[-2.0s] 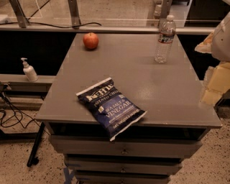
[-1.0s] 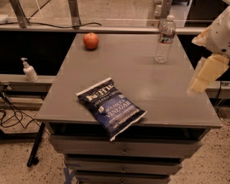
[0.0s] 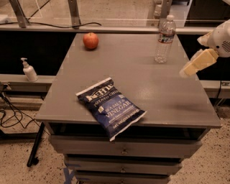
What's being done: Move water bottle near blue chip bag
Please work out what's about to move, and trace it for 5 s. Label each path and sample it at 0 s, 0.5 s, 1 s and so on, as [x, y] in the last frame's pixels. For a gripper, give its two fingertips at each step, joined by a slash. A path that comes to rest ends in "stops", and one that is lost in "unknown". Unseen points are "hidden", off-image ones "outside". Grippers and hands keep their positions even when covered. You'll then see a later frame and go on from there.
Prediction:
clear plastic water bottle: [165, 40] [165, 40] [165, 40] [165, 40] [165, 40] [163, 40] [159, 40] [142, 41] [134, 41] [134, 42] [134, 43]
robot gripper with yellow fingers: [182, 75]/[198, 40] [181, 67]/[200, 38] [180, 59]/[203, 37] [177, 59]/[201, 38] [169, 54]/[195, 40] [157, 48]/[181, 37] [147, 45]/[168, 36] [153, 45]/[162, 38] [160, 45]/[161, 42] [162, 43]/[162, 40] [162, 41]/[162, 38]

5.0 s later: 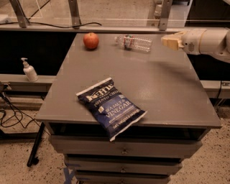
robot gripper with yellow fingers: [162, 41]/[162, 38] [154, 46]/[164, 31] [147, 49]/[162, 27] [141, 50]/[158, 24] [135, 52]/[153, 22] [133, 52]/[148, 26] [130, 54]/[142, 31] [132, 49]/[139, 35] [133, 47]/[139, 36] [134, 46]/[139, 35] [138, 43]/[142, 33]

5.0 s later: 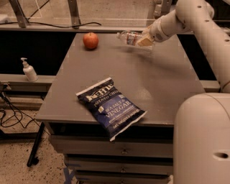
clear plastic water bottle: [137, 40] [143, 40] [150, 43] [149, 56] [145, 67] [140, 73] [134, 79] [133, 79] [132, 79] [132, 79] [134, 77]
robot gripper with yellow fingers: [138, 43]/[142, 33] [146, 44]/[149, 33] [153, 49]/[156, 36] [152, 61]/[154, 48] [148, 72]/[150, 59] [143, 78]/[145, 65] [138, 85]/[140, 71] [136, 84]/[139, 70] [134, 84]/[138, 70] [134, 87]/[139, 67] [137, 97]/[147, 59]

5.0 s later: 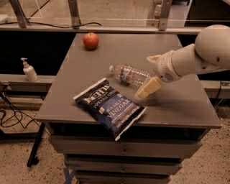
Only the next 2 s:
robot gripper with yellow fingers: [137, 97]/[147, 59] [139, 95]/[149, 57] [147, 91]/[157, 54] [166, 78]/[174, 45] [187, 64]/[193, 34]

